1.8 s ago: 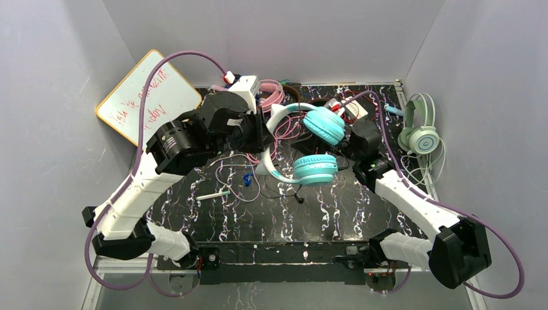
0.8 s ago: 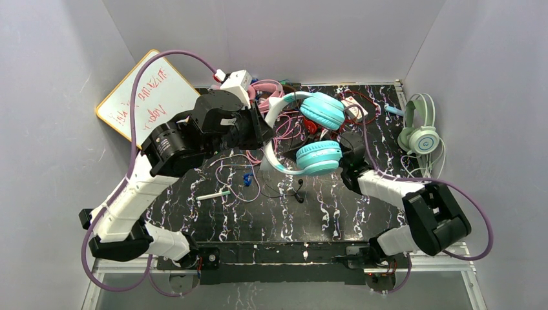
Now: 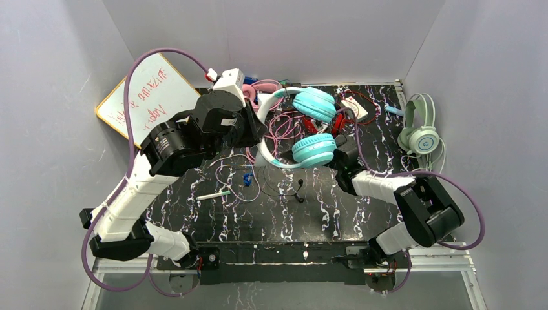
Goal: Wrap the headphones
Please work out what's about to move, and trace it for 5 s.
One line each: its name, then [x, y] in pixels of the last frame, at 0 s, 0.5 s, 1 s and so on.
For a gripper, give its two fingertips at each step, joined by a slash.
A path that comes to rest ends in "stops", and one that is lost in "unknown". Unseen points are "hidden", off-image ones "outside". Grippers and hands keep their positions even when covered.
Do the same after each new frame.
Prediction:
teal and white cat-ear headphones: [298, 128] [276, 111] [267, 106] [264, 113] [266, 129] [264, 146] [265, 162] [269, 169] [269, 171] [275, 176] [288, 180]
robot's left gripper: [265, 128]/[265, 127] [238, 113]/[239, 112] [223, 101]/[224, 101] [224, 108]/[225, 108] [236, 117]/[237, 117] [232, 128]/[232, 128] [241, 140]/[241, 141] [243, 147]/[244, 147] [242, 149]/[243, 149] [250, 158]/[250, 158] [263, 171]/[264, 171]
robot's right gripper: [281, 154]/[281, 154] [270, 183]/[270, 182] [261, 186]/[261, 184] [257, 172]/[256, 172] [261, 153]/[261, 153] [271, 153]/[271, 152] [284, 151]/[285, 150] [293, 140]/[297, 138] [300, 135]/[306, 133] [297, 143]/[302, 141] [312, 132]/[319, 130]

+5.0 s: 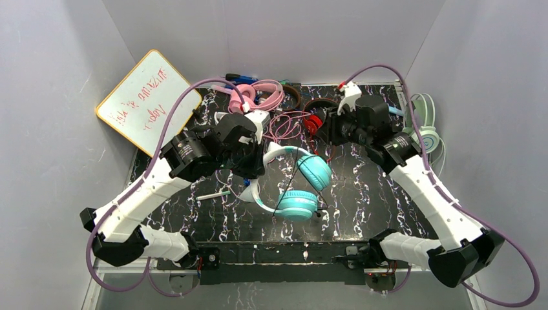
teal and white cat-ear headphones: [289, 181] [290, 159] [289, 137] [289, 134] [294, 133] [299, 132] [295, 133] [290, 135] [290, 133] [292, 128] [292, 125]
robot's left gripper: [264, 171]/[265, 171] [262, 154]/[263, 154] [260, 136]/[261, 136] [262, 136]/[263, 136] [271, 133]/[272, 133] [276, 139]/[277, 139] [269, 134]/[270, 134] [262, 137]/[263, 137] [262, 136]/[262, 136] [264, 131]/[264, 131] [263, 127]/[264, 127]
robot's right gripper: [315, 132]/[322, 130] [335, 142]/[343, 142] [315, 163]/[333, 157] [300, 158]/[312, 146] [300, 161]/[301, 160] [296, 164]/[300, 160] [297, 166]/[301, 160] [300, 171]/[310, 158] [297, 179]/[306, 165] [286, 176]/[294, 163] [287, 172]/[287, 172]

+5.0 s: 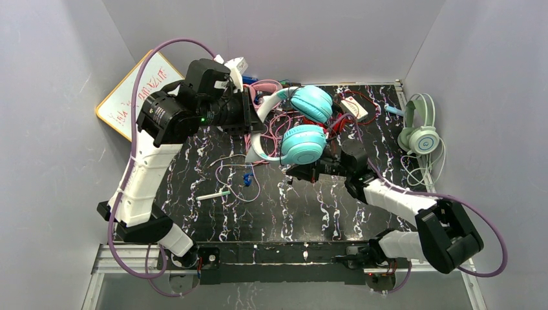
teal and white cat-ear headphones: [293, 126] [282, 114] [278, 109] [267, 120] [257, 147] [255, 166] [256, 172] [256, 175] [241, 165] [192, 155] [168, 166]
robot's left gripper: [264, 128]/[264, 127] [248, 116]/[249, 116] [249, 111]/[250, 111] [236, 122]/[236, 122] [231, 145]/[232, 145] [232, 165]/[233, 165] [234, 170]/[235, 170] [236, 176]/[237, 176] [220, 170]/[221, 170] [170, 168]/[170, 167] [155, 203]/[155, 203]
robot's right gripper: [287, 171]/[287, 171] [292, 191]/[292, 191] [286, 202]/[286, 202] [276, 189]/[276, 188] [259, 163]/[259, 163] [251, 159]/[252, 159] [243, 156]/[251, 157] [240, 148]/[251, 149] [259, 133]/[272, 130] [275, 143]/[291, 139] [283, 159]/[299, 155]

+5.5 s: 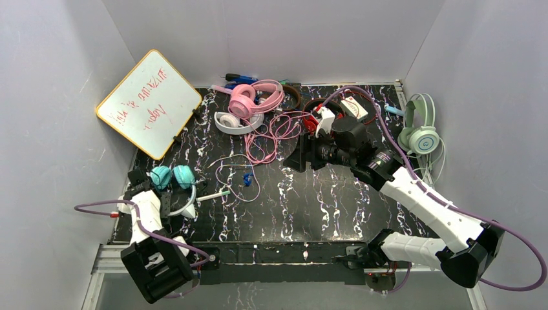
red and black headphones: [325, 118] [325, 118] [325, 118] [325, 118] [325, 118] [325, 118] [325, 118] [325, 118] [326, 119] [332, 140] [334, 149]
robot's left gripper: [169, 218]/[168, 207] [156, 204]/[157, 179] [182, 162]/[200, 144] [223, 163]/[227, 161] [204, 182]/[204, 182] [193, 181]/[193, 180] [236, 176]/[248, 172] [236, 174]/[257, 170] [238, 167]/[260, 165] [235, 167]/[256, 165] [239, 170]/[259, 167]
robot's right gripper: [283, 162]/[299, 157] [283, 162]/[298, 158] [286, 163]/[303, 158] [292, 164]/[313, 160] [295, 165]/[316, 162] [305, 160]/[330, 158] [313, 135]/[337, 133] [308, 121]/[330, 115] [307, 121]/[327, 117] [317, 146]/[331, 145] [308, 177]/[330, 173]

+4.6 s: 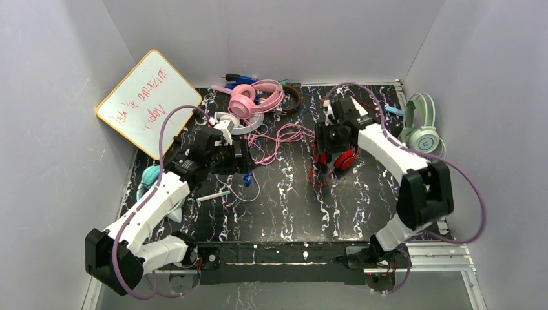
red and black headphones: [335, 148] [334, 150] [334, 149] [335, 167] [321, 187] [299, 207] [288, 217] stops
pink headphone cable: [278, 141] [278, 141] [277, 142] [276, 147] [273, 154] [269, 163] [266, 167] stops
thin white cable with blue clip: [237, 177] [237, 177] [237, 177] [237, 177] [234, 177] [229, 177] [224, 177] stops
robot's left gripper: [235, 167]/[256, 165] [239, 170]/[259, 167] [216, 171]/[240, 165] [212, 172]/[236, 166] [222, 172]/[245, 167] [240, 179]/[261, 175] [245, 201]/[265, 196] [262, 178]/[262, 178] [264, 131]/[264, 131] [215, 140]/[218, 138] [192, 172]/[202, 164]
robot's right gripper: [314, 154]/[328, 153] [310, 167]/[334, 164] [309, 149]/[331, 146] [321, 162]/[334, 161] [283, 215]/[298, 209] [283, 206]/[303, 198] [295, 200]/[312, 195] [293, 200]/[309, 195] [293, 202]/[311, 196] [260, 182]/[280, 170] [255, 189]/[272, 173]

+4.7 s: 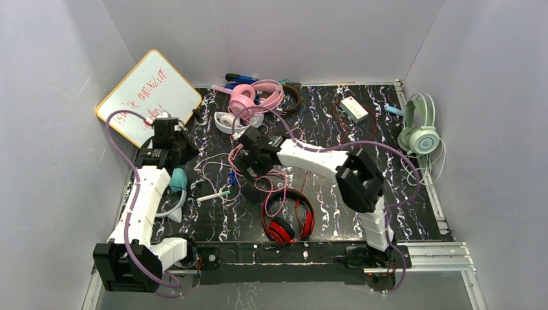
pink headphone cable: [263, 167] [265, 162] [267, 159] [269, 158] [270, 158] [270, 157] [270, 152] [270, 146] [272, 141] stops
thin white cable with blue clip: [221, 177] [222, 177] [223, 177] [223, 177] [223, 176] [225, 174] [224, 170] [221, 165] [219, 160] [219, 156] [219, 155]
robot's left gripper: [194, 153]/[198, 150] [198, 179]/[213, 166] [213, 188]/[226, 175] [210, 189]/[226, 176] [214, 186]/[224, 179] [220, 175]/[221, 174] [228, 155]/[228, 155] [228, 127]/[247, 117] [228, 162]/[249, 161] [262, 184]/[280, 196] [272, 184]/[286, 202]
robot's right gripper: [250, 182]/[268, 168] [266, 174]/[276, 167] [299, 121]/[299, 121] [278, 134]/[291, 130] [279, 163]/[300, 158] [286, 177]/[303, 172] [292, 146]/[292, 146] [285, 123]/[308, 118] [307, 162]/[332, 163] [310, 188]/[333, 192] [312, 184]/[335, 189]

